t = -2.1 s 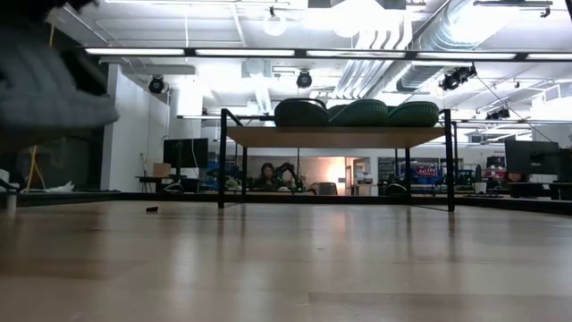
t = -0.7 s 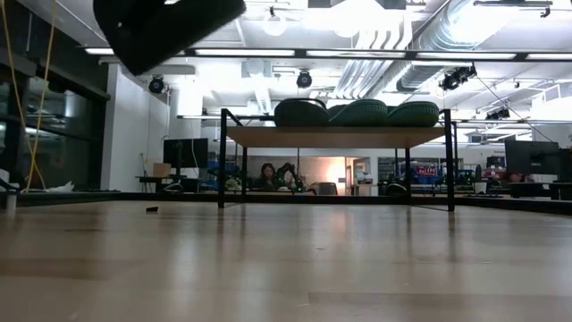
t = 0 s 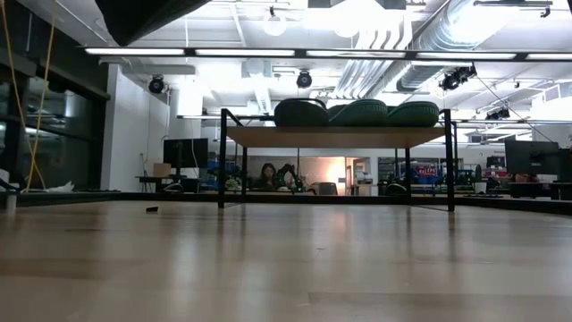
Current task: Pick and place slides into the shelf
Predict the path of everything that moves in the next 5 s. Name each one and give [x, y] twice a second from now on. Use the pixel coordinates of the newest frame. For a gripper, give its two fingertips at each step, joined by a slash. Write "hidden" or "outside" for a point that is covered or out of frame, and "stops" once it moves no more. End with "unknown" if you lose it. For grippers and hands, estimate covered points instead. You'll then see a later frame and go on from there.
gray slide sandal: [150, 2] [154, 2] [152, 3] [130, 4] [159, 11] [176, 9] [197, 19] [219, 35] [241, 51] [254, 69] [261, 90]
robot's left gripper: outside outside outside outside outside outside [176, 6]/outside [164, 4]/outside outside stops
robot's right gripper: outside outside outside outside outside outside outside outside [263, 33]/[263, 33] [275, 56]/[275, 56] [276, 78]/[276, 78]

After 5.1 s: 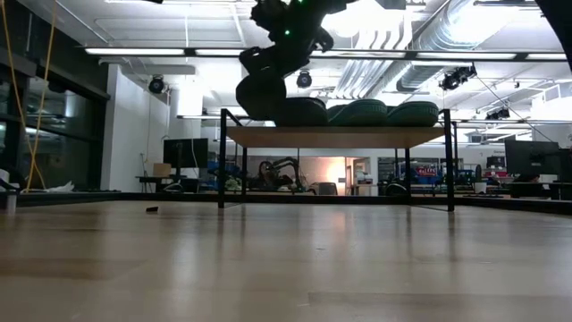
gray slide sandal: [262, 94] [248, 95] [246, 95] [250, 99] [254, 105] [253, 107] [254, 110] stops
gray slide sandal: [300, 112] [295, 106] [298, 111] [302, 113] [306, 113] [308, 113] stops
robot's right gripper: [276, 81]/[276, 81] [264, 83]/[264, 83] [262, 80]/[262, 80] [268, 89]/[268, 89] [275, 91]/[275, 91] [269, 106]/[269, 106] [273, 108]/[273, 108] [266, 113]/[274, 110] [264, 104]/[278, 97] [267, 98]/[281, 91] [269, 107]/[283, 101]

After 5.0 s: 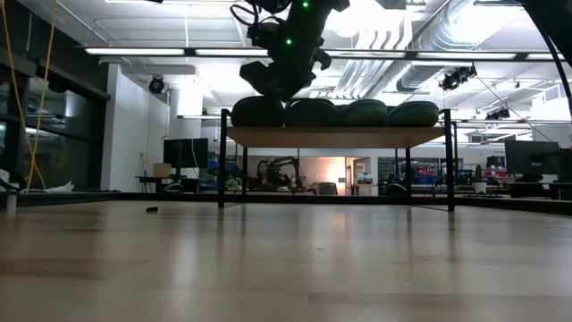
robot's left gripper: outside outside outside outside outside outside outside outside outside outside [139, 0]/outside
robot's right gripper: [269, 107]/[283, 101] [265, 111]/[279, 107] [265, 98]/[278, 95] [249, 70]/[259, 73] [255, 4]/[262, 20] [265, 33]/[276, 45] outside outside outside outside outside

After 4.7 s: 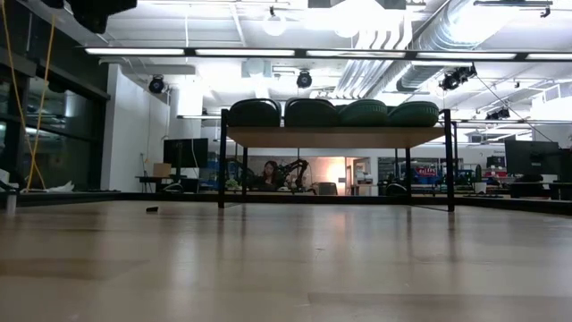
robot's left gripper: outside outside outside outside [121, 0]/outside [123, 13]/outside [128, 20]/outside [129, 31]/[100, 12] [128, 54]/[98, 40] stops
robot's right gripper: outside outside outside outside outside outside outside outside [528, 30]/[487, 48] [491, 62]/[463, 76] [484, 67]/[459, 80]

